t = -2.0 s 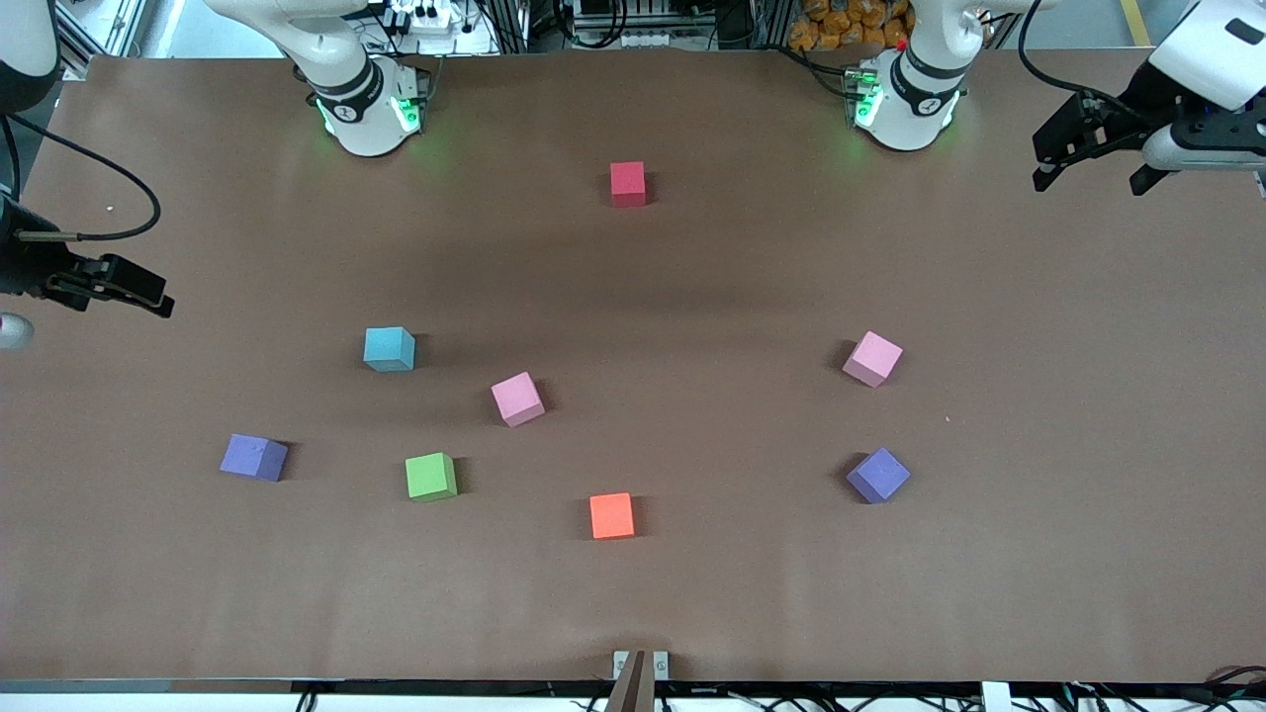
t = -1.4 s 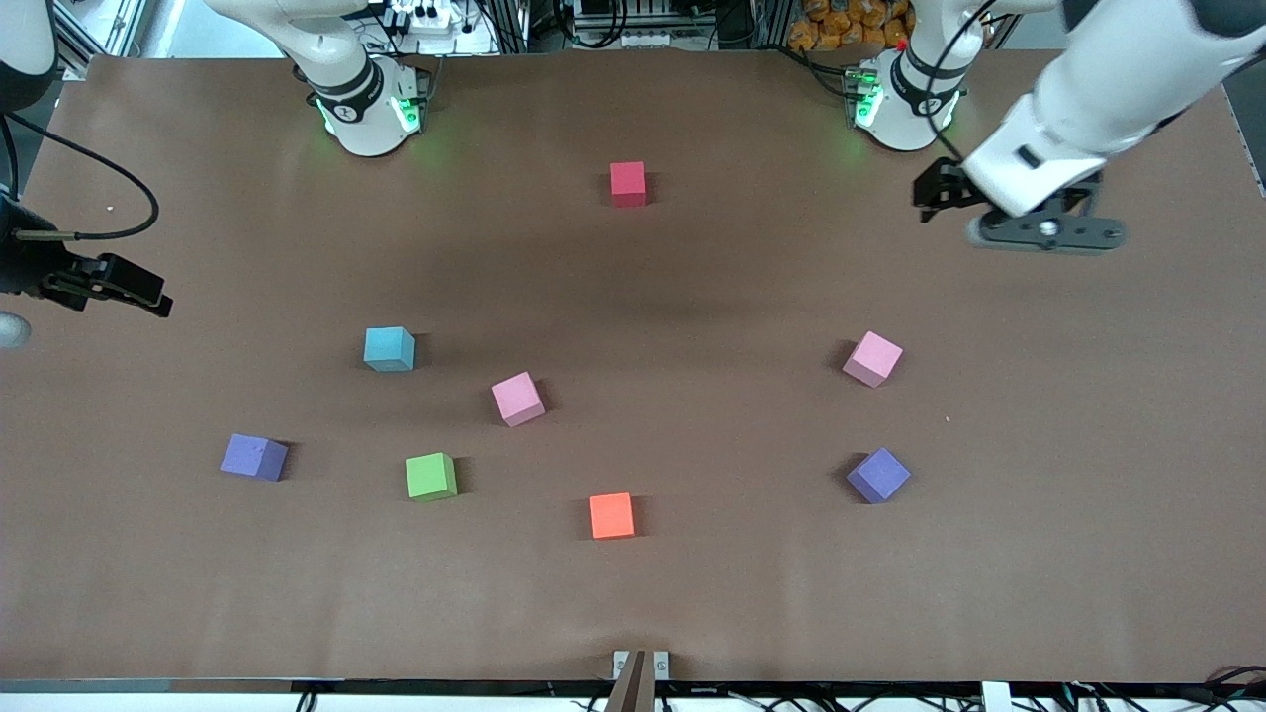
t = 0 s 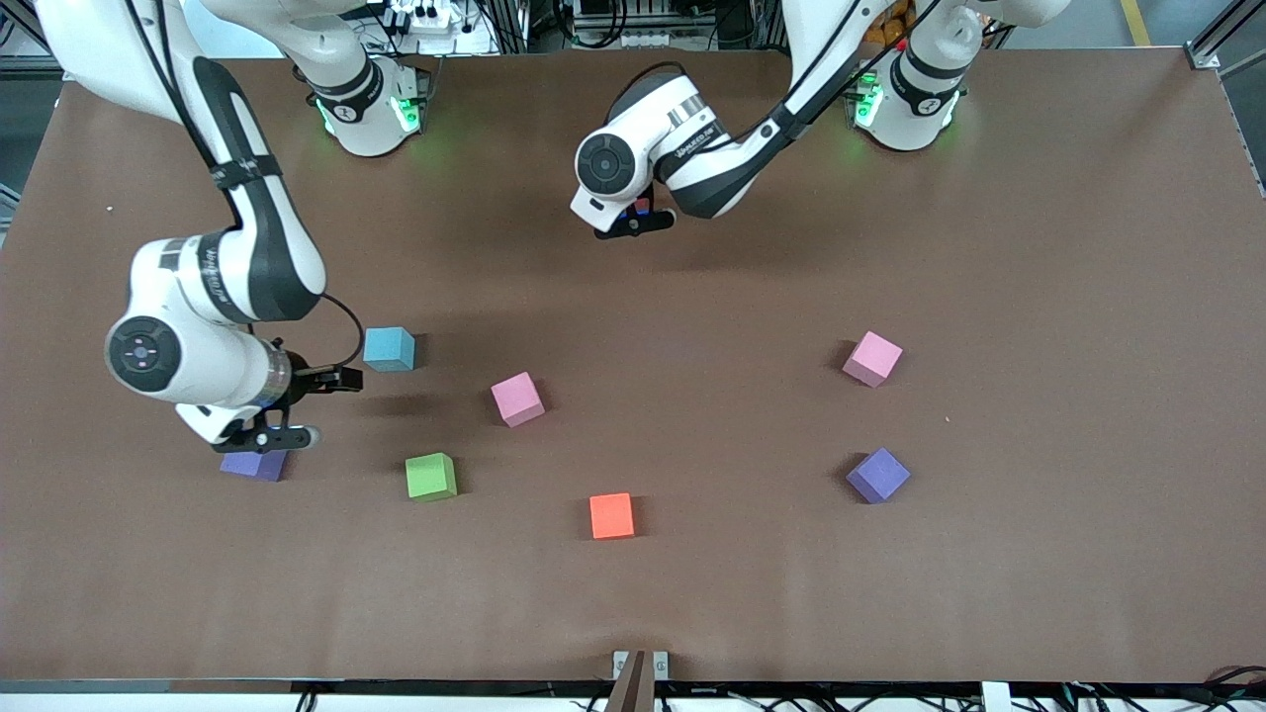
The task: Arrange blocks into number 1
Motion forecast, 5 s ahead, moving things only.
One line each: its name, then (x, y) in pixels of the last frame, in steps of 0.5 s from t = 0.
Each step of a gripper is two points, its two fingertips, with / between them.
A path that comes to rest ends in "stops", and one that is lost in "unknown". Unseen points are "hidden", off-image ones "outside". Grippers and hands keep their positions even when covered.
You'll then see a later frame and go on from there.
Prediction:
red block: (627, 184) (626, 186) (626, 188) (624, 190) (616, 194) (601, 204) stops
light blue block: (390, 348) (390, 348) (390, 348) (390, 348) (390, 348) (391, 351) (387, 363) (396, 358) (405, 352) (423, 344) (470, 324)
robot's left gripper: (609, 178)/(658, 168) (600, 175)/(648, 168) (599, 176)/(646, 170) (610, 187)/(646, 183) (611, 189)/(639, 185) (590, 217)/(619, 217) (586, 221)/(615, 221) (579, 206)/(608, 208) (571, 199)/(615, 199) (588, 228)/(636, 218) (681, 327)/(729, 299)
robot's right gripper: (298, 390)/(355, 385) (335, 376)/(389, 369) (348, 370)/(400, 361) (356, 370)/(406, 359) (359, 361)/(408, 350) (370, 353)/(406, 346) (365, 367)/(397, 360) (358, 362)/(393, 359) (372, 350)/(407, 352) (404, 338)/(439, 338) (450, 320)/(485, 318)

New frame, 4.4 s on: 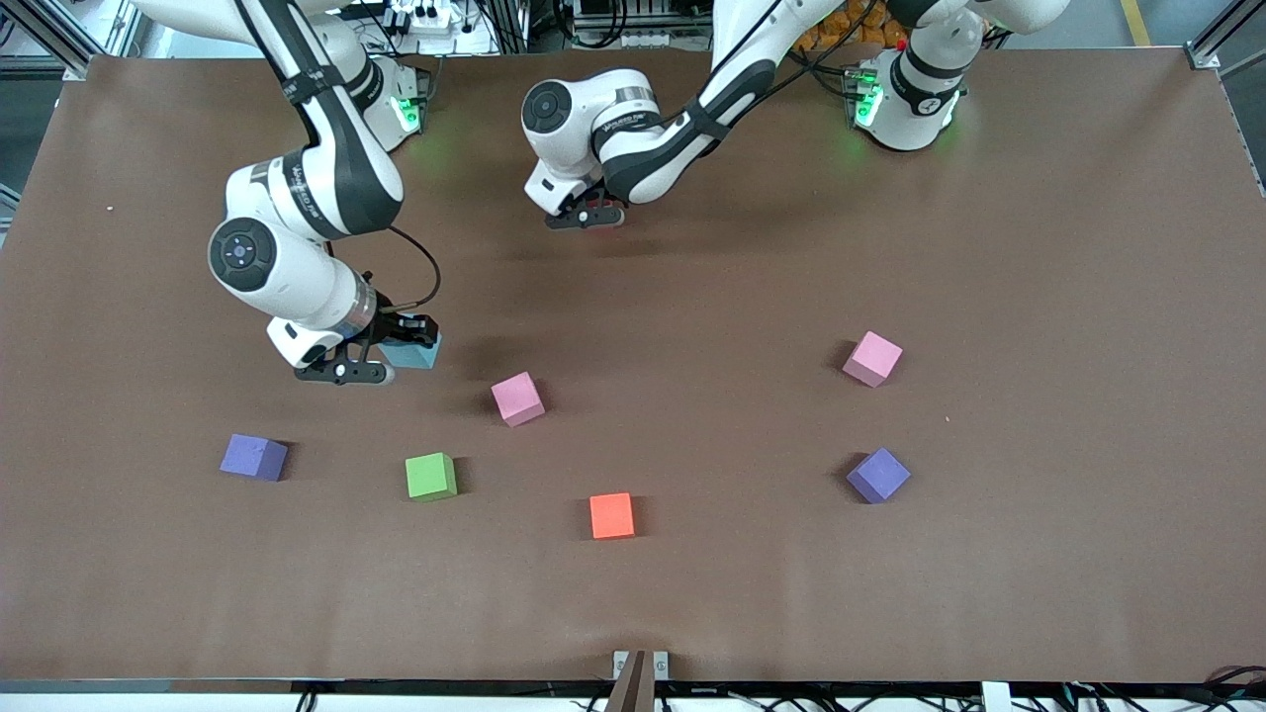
light blue block: (411, 348) (451, 332) (532, 296) (585, 256) (606, 238) (608, 231) stops
robot's left gripper: (578, 208)/(624, 203) (645, 294)/(694, 272) (800, 393)/(841, 356) (914, 426)/(944, 377) (929, 413)/(938, 360) (917, 383)/(923, 331) (891, 381)/(899, 334) (886, 384)/(899, 339) (867, 376)/(888, 335) (864, 373)/(882, 338) (850, 365)/(866, 340)
robot's right gripper: (395, 342)/(429, 342) (432, 327)/(467, 325) (512, 298)/(546, 296) (570, 247)/(602, 246) (589, 241)/(620, 240) (591, 233)/(621, 232) (591, 226)/(621, 226) (588, 227)/(619, 227) (576, 229)/(623, 230) (530, 271)/(582, 276) (429, 372)/(483, 376)

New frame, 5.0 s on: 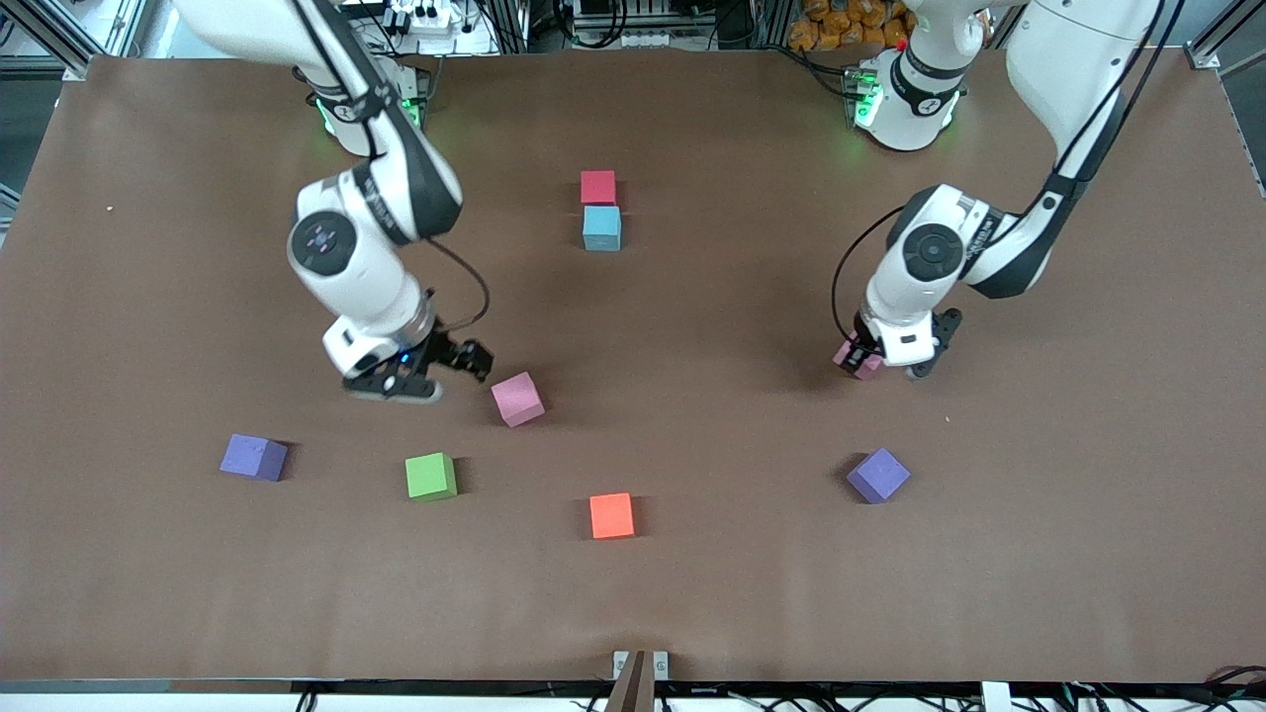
pink block: (861, 356) (740, 310) (631, 269) (610, 264) (595, 259) (595, 259) (595, 259) (595, 259) (595, 259) hidden hidden
green block: (431, 477) (431, 477) (431, 477) (431, 477) (431, 477) (433, 482) (439, 449) (548, 355) (592, 312) (604, 283) (606, 276)
robot's left gripper: (848, 365)/(864, 340) (710, 325)/(737, 309) (607, 264)/(637, 258) (591, 262)/(621, 260) (580, 258)/(610, 257) (569, 253)/(617, 249) (602, 306)/(651, 291) (749, 413)/(789, 376) (850, 452)/(883, 410) (866, 466)/(898, 423) (875, 481)/(906, 439)
robot's right gripper: (425, 377)/(479, 381) (402, 459)/(457, 454) (391, 473)/(446, 464) (399, 478)/(453, 468) (414, 484)/(453, 477) (417, 487)/(448, 482) (417, 453)/(449, 448) (539, 352)/(570, 349) (576, 312)/(606, 310) (591, 280)/(619, 278) (585, 279)/(627, 276)

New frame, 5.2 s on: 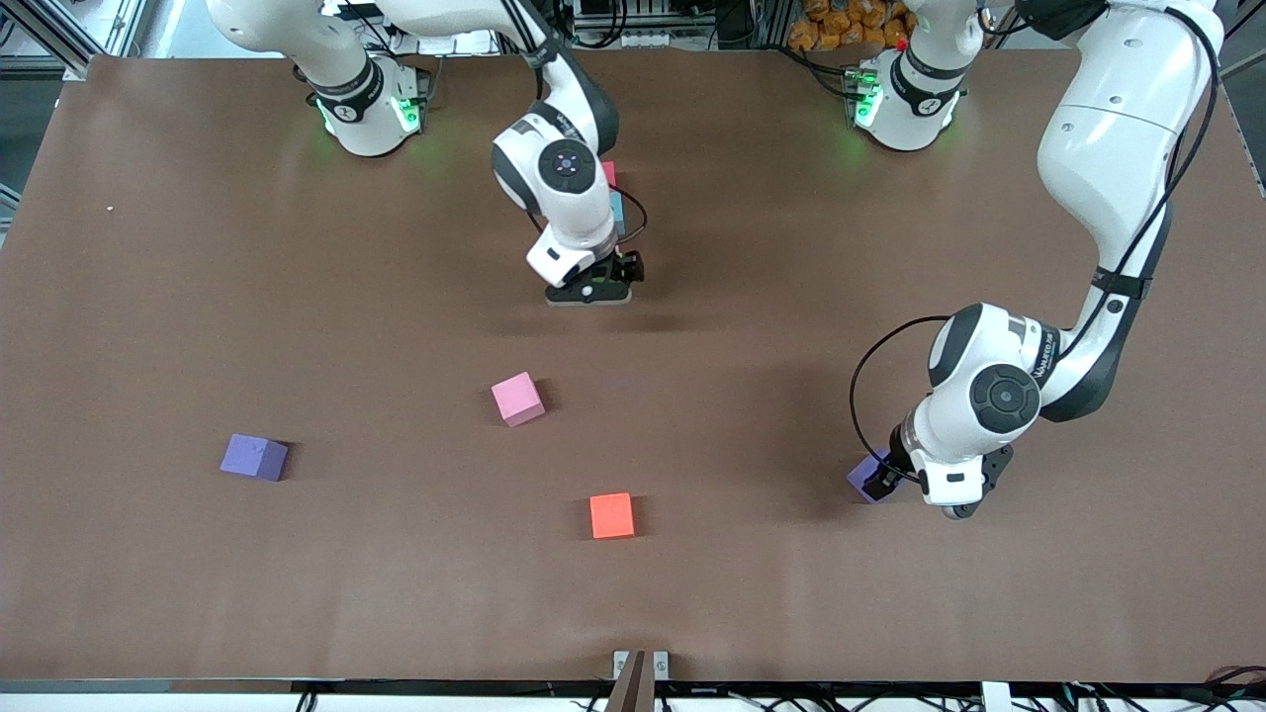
purple block: (876, 475) (875, 475) (880, 475) (830, 465) (702, 402) (620, 334) (603, 307) (603, 301) stops
robot's left gripper: (873, 486)/(904, 443) (864, 490)/(894, 449) (865, 483)/(889, 458) (813, 466)/(839, 447) (672, 395)/(704, 386) (592, 317)/(624, 316) (589, 305)/(620, 304) (585, 293)/(616, 293) (578, 290)/(623, 287) (589, 323)/(641, 314) (722, 397)/(776, 371)
robot's right gripper: (576, 288)/(626, 286) (491, 323)/(547, 321) (356, 350)/(421, 349) (273, 346)/(344, 348) (172, 331)/(246, 338) (136, 335)/(211, 341) (134, 336)/(209, 341) (134, 336)/(209, 341) (93, 339)/(171, 340) stops

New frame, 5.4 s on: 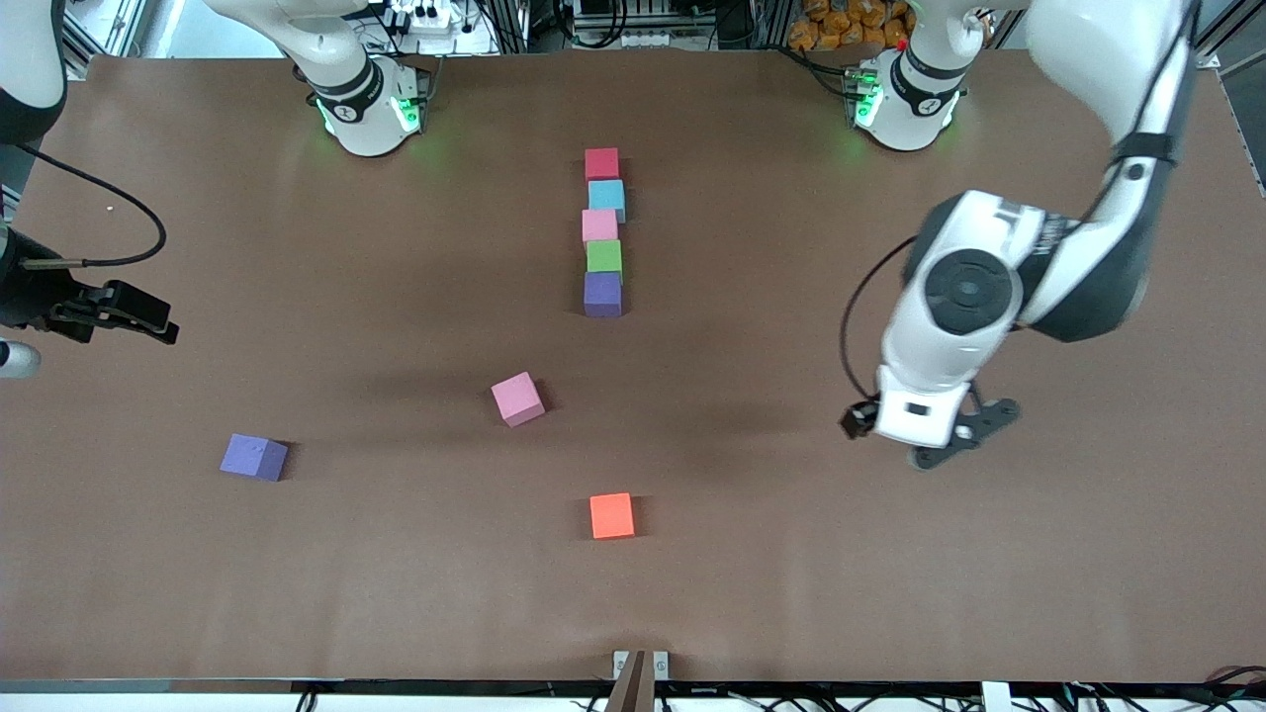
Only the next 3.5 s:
robot's left gripper: (869, 431)/(925, 398) (958, 394)/(1025, 367) (992, 348)/(1062, 328) (1016, 318)/(1084, 297) (1074, 314)/(1145, 292) (1110, 222)/(1201, 213) (1090, 194)/(1181, 191) (1091, 195)/(1181, 192)

